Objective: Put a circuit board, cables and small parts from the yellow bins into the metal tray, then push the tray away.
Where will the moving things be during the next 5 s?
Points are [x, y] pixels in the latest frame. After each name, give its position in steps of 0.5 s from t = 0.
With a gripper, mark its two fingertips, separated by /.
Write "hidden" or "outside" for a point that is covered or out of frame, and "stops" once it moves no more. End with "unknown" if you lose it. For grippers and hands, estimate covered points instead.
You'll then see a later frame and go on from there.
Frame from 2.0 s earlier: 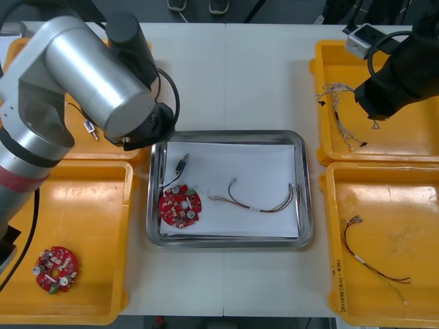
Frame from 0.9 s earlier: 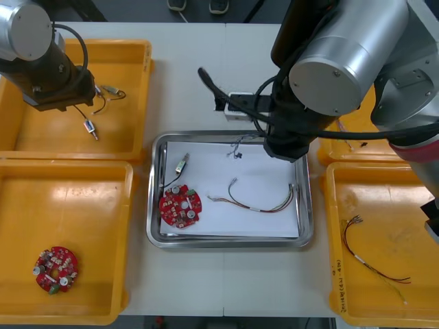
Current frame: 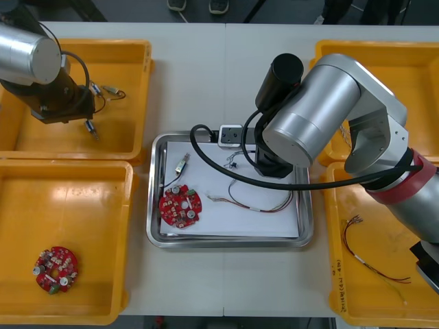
small silver motor with black lead: [87, 123] [87, 123] [88, 123] [87, 121] [84, 114] [85, 108] [88, 103] [91, 99] [96, 96] [106, 96] hidden
robot's left gripper: [91, 118]/[70, 121] [100, 126]/[80, 129] [96, 126]/[89, 127] [95, 125]/[88, 126] [90, 117]/[82, 118] [90, 108]/[82, 109] [97, 103]/[90, 104] [101, 100]/[93, 100] [101, 97]/[93, 97] [112, 96]/[103, 97] [160, 122]/[152, 122]
robot's right gripper: [265, 154]/[265, 153] [263, 163]/[263, 163] [265, 170]/[267, 150] [266, 167]/[268, 146] [266, 171]/[268, 149] [267, 166]/[268, 144] [282, 164]/[285, 141] [322, 121]/[334, 97] [381, 123]/[402, 104] [417, 157]/outside [409, 185]/[436, 187]

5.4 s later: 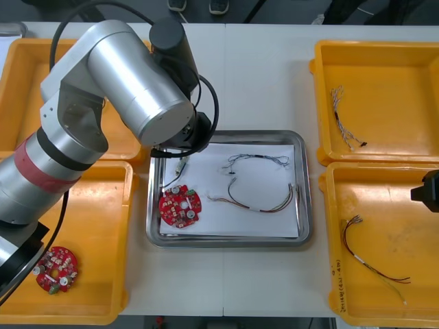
robot's left gripper: [188, 141]/[180, 140] [201, 155]/[193, 154] [204, 164]/[197, 163] [208, 165]/[196, 163] [214, 164]/[193, 163] [207, 154]/[184, 154] [162, 142]/[137, 144] [114, 134]/[90, 137] [64, 142]/[39, 141] [38, 154]/[12, 155] [31, 164]/[4, 165]
robot's right gripper: [412, 196]/[438, 198] [419, 200]/outside [422, 200]/outside [422, 201]/outside [421, 201]/outside [419, 201]/outside [411, 200]/[438, 202] [371, 188]/[395, 183] [314, 194]/[333, 180] [282, 214]/[291, 190] [248, 227]/[251, 201]

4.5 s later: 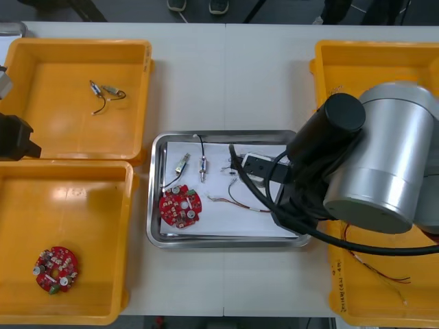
grey twisted wire harness: [255, 162] [255, 162] [255, 162] [255, 162] [255, 162] [255, 160] [252, 150] [253, 138] [259, 123] [258, 113] [256, 103]
small silver motor with black lead: [202, 160] [202, 160] [202, 160] [202, 160] [202, 160] [202, 159] [200, 149] [202, 137] [209, 122] [208, 112] [207, 102]
metal tray with paper liner: [230, 189] [230, 189] [230, 189] [230, 189] [230, 189] [229, 187] [227, 177] [228, 163] [234, 147] [233, 136] [231, 124]
round red circuit board: [180, 206] [180, 206] [180, 206] [180, 206] [180, 206] [179, 204] [178, 194] [181, 181] [188, 165] [187, 153] [185, 141]
small silver motor with black lead: [179, 169] [179, 169] [179, 169] [179, 169] [179, 169] [179, 167] [177, 158] [180, 145] [187, 130] [186, 119] [185, 108]
multicoloured cable bundle: [252, 201] hidden [252, 201] [252, 201] [252, 201] [252, 199] [249, 189] [251, 175] [256, 159] [254, 148] [253, 137]
robot's left gripper: [38, 154]/[12, 155] [31, 164]/[4, 165] stops
robot's right gripper: [282, 214]/[291, 190] [248, 227]/[251, 201] [236, 247]/[236, 223] [232, 256]/[231, 231] [231, 250]/[231, 227] [232, 249]/[232, 226] [230, 237]/[230, 230] [231, 218]/[231, 211] [239, 200]/[239, 194] [235, 188]/[235, 182] [234, 178]/[234, 173]

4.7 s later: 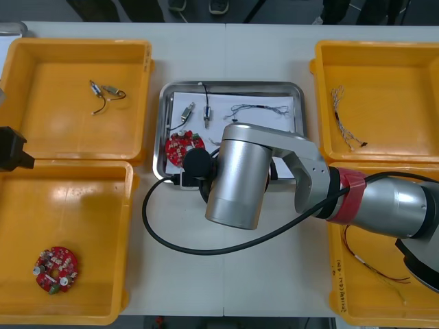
grey twisted wire harness: [256, 110] [257, 98] [257, 87] [258, 76] [259, 66] [260, 57] [258, 49] stops
small silver motor with black lead: [206, 109] [207, 97] [208, 85] [209, 74] [211, 62] [212, 53] [212, 45] stops
metal tray with paper liner: [230, 132] [232, 119] [234, 105] [235, 93] [235, 82] [235, 72] [235, 64] stops
round red circuit board: [185, 149] [186, 136] [188, 123] [189, 111] [189, 98] [192, 88] [192, 81] stops
small silver motor with black lead: [185, 115] [186, 104] [187, 92] [188, 81] [189, 69] [191, 59] [192, 51] stops
multicoloured cable bundle: [252, 145] [253, 132] [255, 119] [255, 107] [255, 95] [256, 86] [255, 78] [254, 77] hidden hidden [254, 77]
robot's right gripper: [233, 184]/[233, 179] [235, 172]/[235, 167] [238, 153]/[238, 148] [238, 138]/[238, 133] [237, 124]/[237, 120] [236, 113]/[236, 109] [236, 104]/[237, 100] [236, 110]/[237, 89] [238, 114]/[242, 91] [260, 110]/[272, 87] [291, 96]/[311, 78]

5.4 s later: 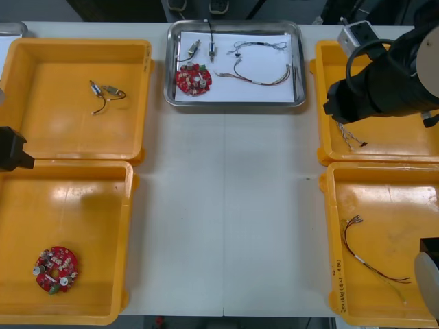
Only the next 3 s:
robot's right gripper: [325, 110]/[349, 102] [386, 133]/[411, 130] [422, 163]/outside [426, 189]/outside [430, 189]/outside [436, 188]/outside [436, 191]/outside

